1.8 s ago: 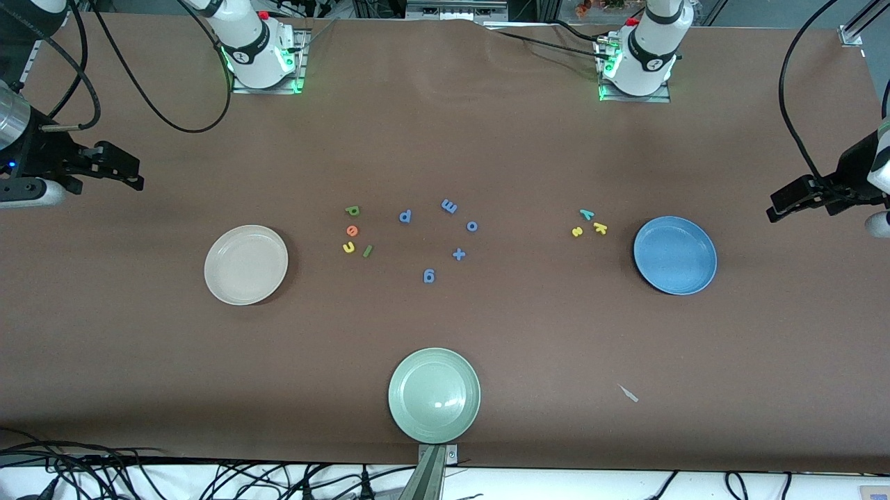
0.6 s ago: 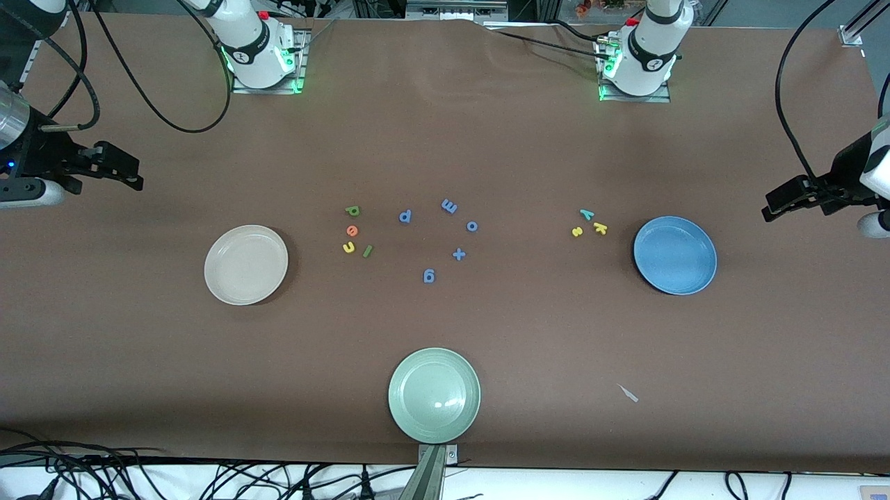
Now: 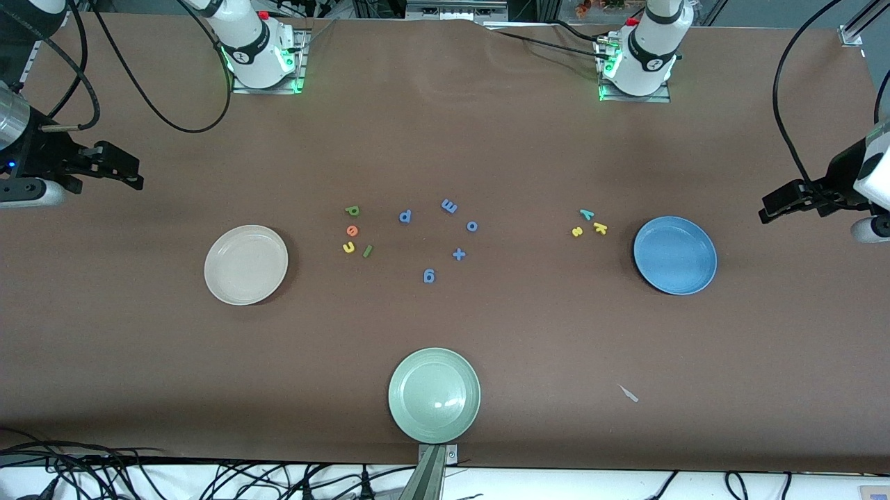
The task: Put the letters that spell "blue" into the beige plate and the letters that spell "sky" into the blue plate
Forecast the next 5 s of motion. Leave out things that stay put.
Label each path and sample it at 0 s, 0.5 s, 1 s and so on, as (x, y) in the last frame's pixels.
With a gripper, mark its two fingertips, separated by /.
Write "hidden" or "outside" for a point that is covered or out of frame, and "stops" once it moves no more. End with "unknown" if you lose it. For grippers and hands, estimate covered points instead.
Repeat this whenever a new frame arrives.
robot's left gripper: (763, 218)/(816, 211) (761, 215)/(815, 208) (757, 213)/(810, 207) (756, 214)/(809, 208) (756, 214)/(809, 208) (756, 214)/(809, 208) (755, 214)/(808, 208) (756, 214)/(809, 208) (755, 214)/(808, 208) (707, 245)/(754, 238) (649, 247)/(685, 233)

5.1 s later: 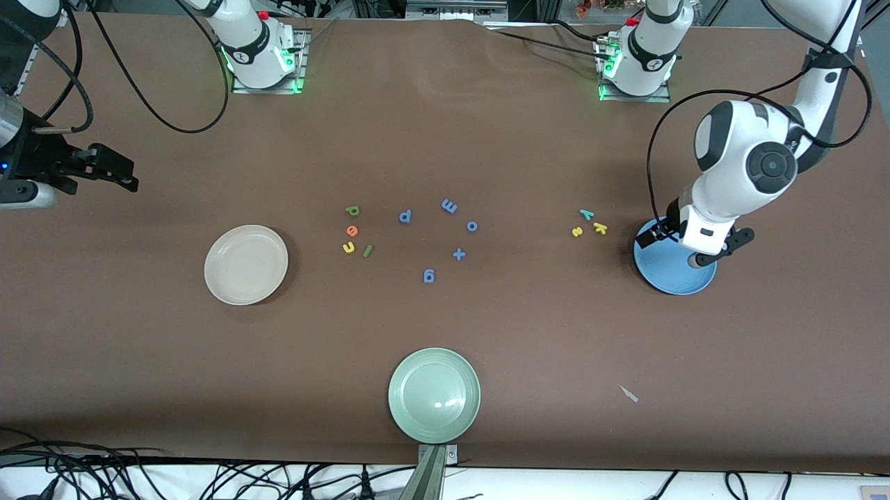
robot's left gripper: (642, 243)/(675, 226) (628, 246)/(649, 218) (608, 247)/(623, 218) (604, 245)/(615, 216) (597, 242)/(608, 214) (596, 239)/(604, 217) (592, 238)/(599, 218) stops
robot's right gripper: (78, 189)/(133, 187) (98, 200)/(152, 196) (157, 244)/(202, 241) (238, 245)/(281, 243) (300, 239)/(338, 240) (320, 222)/(356, 224) (331, 211)/(365, 214) (334, 211)/(367, 214) (339, 212)/(365, 214) (345, 213)/(359, 214) (337, 217)/(351, 217)

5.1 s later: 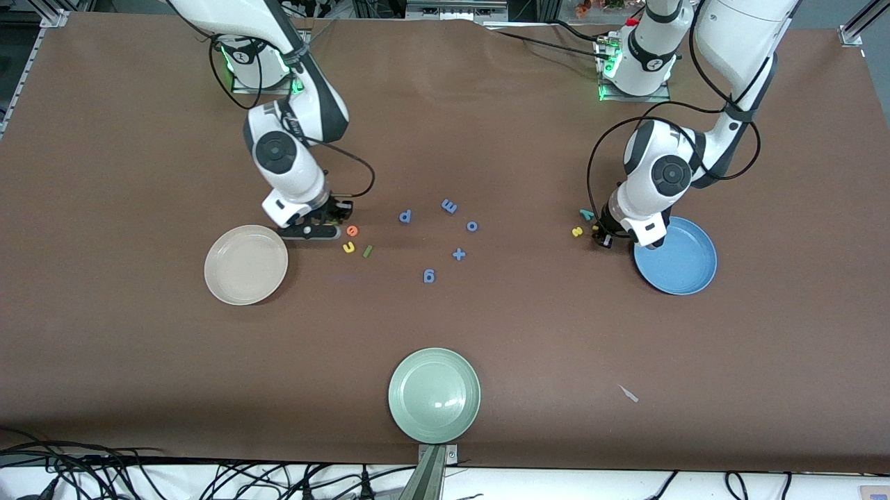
green letter b: (335, 215) (277, 236) (243, 249) hidden hidden (250, 257) stops
orange letter e: (352, 231) (352, 231) (352, 231) (352, 231) (352, 231) (352, 231) (330, 237) (303, 244) (276, 252) (272, 252) hidden
yellow letter k: (599, 229) (607, 233) (634, 238) (667, 243) hidden hidden hidden hidden (673, 250) stops
robot's left gripper: (595, 237)/(598, 227) (597, 238)/(599, 230) (622, 247)/(624, 238) (675, 251)/(677, 243) (674, 254)/(679, 238) (642, 255)/(649, 236) (596, 243)/(604, 224) (580, 242)/(585, 222) (581, 243)/(579, 221) stops
robot's right gripper: (325, 221)/(340, 221) (257, 249)/(273, 247) (233, 250)/(258, 247) (297, 232)/(324, 233) (338, 227)/(364, 231) (342, 229)/(363, 232) (338, 233)/(348, 235) (273, 245)/(284, 245) (255, 248)/(267, 247) (259, 248)/(284, 247) (311, 242)/(335, 244)

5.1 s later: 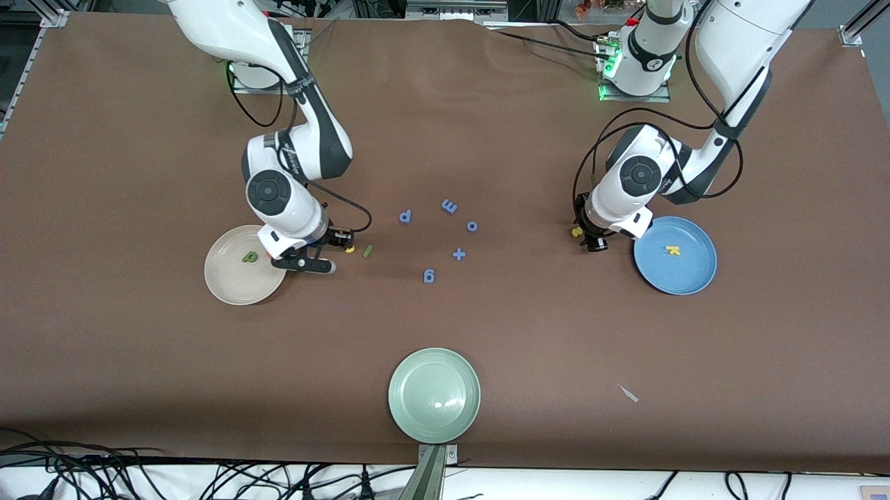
yellow letter u: (349, 247) (349, 247) (349, 247) (349, 247) hidden hidden (257, 269) stops
yellow letter s: (577, 232) (577, 232) (578, 234) (584, 238) (637, 254) hidden hidden (645, 250) stops
robot's left gripper: (583, 244)/(576, 224) (582, 245)/(575, 226) (580, 242)/(576, 231) (583, 242)/(581, 235) (640, 262)/(637, 254) (653, 260)/(651, 252) (652, 263)/(649, 247) (616, 250)/(614, 234) (587, 228)/(591, 213) (584, 219)/(590, 205) (590, 221)/(596, 207)
robot's right gripper: (319, 244)/(343, 247) (336, 248)/(359, 252) (340, 250)/(358, 252) (342, 251)/(353, 253) (270, 258)/(282, 257) (247, 257)/(260, 256) (253, 256)/(277, 255) (330, 247)/(353, 250) (349, 250)/(371, 254) (352, 252)/(370, 255) (356, 252)/(372, 255)

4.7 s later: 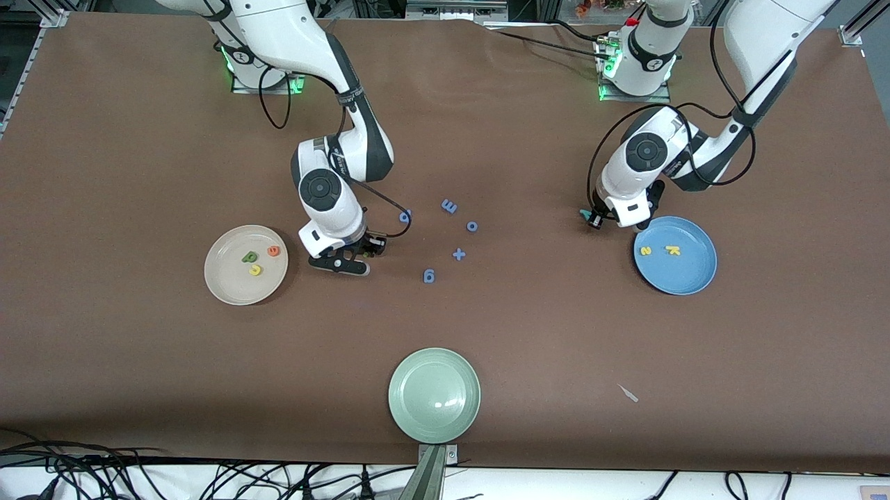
green letter l: (367, 251) hidden hidden hidden hidden hidden hidden hidden hidden (239, 271) (239, 271)
teal letter y: (587, 214) hidden hidden hidden hidden hidden (595, 220) (605, 228) (636, 256) (658, 275) (658, 275)
robot's left gripper: (591, 221)/(598, 208) (584, 219)/(591, 205) (583, 219)/(590, 206) (582, 218)/(589, 206) (582, 218)/(589, 206) (583, 216)/(588, 208) (586, 215)/(589, 211) (595, 224)/(597, 219) (636, 241)/(638, 236) (668, 241)/(671, 234) (680, 266)/(695, 240)
robot's right gripper: (354, 251)/(371, 254) (360, 252)/(371, 254) (353, 255)/(357, 255) (255, 269)/(259, 268) (226, 267)/(230, 267) (221, 267)/(242, 263) (232, 275)/(254, 271) (226, 281)/(252, 278) (175, 286)/(222, 282) (154, 257)/(205, 252) (80, 193)/(137, 189)

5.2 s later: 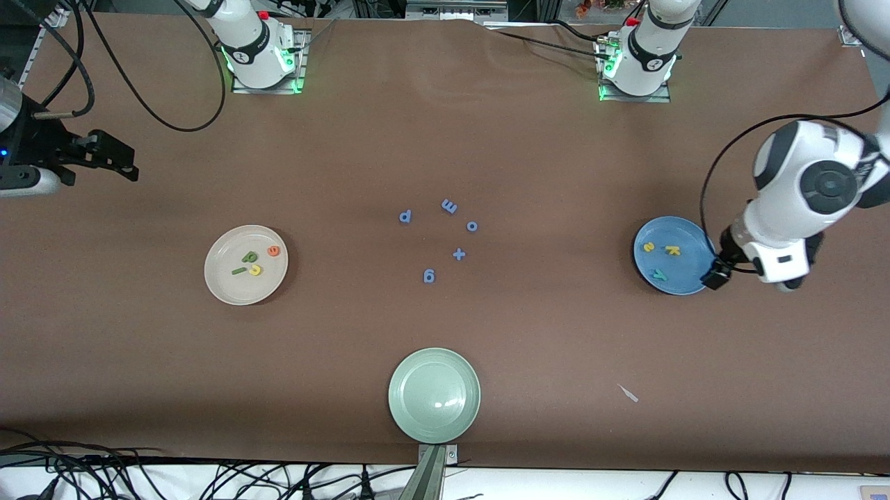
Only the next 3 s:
robot's left gripper: (707, 280)/(725, 246) (789, 284)/(815, 246) (784, 264)/(825, 233) (827, 231)/(878, 209) (804, 228)/(852, 209) (763, 215)/(814, 201) (758, 179)/(813, 172)
robot's right gripper: (76, 180)/(134, 176) (71, 166)/(130, 162) (60, 162)/(119, 160) (47, 159)/(108, 158) stops

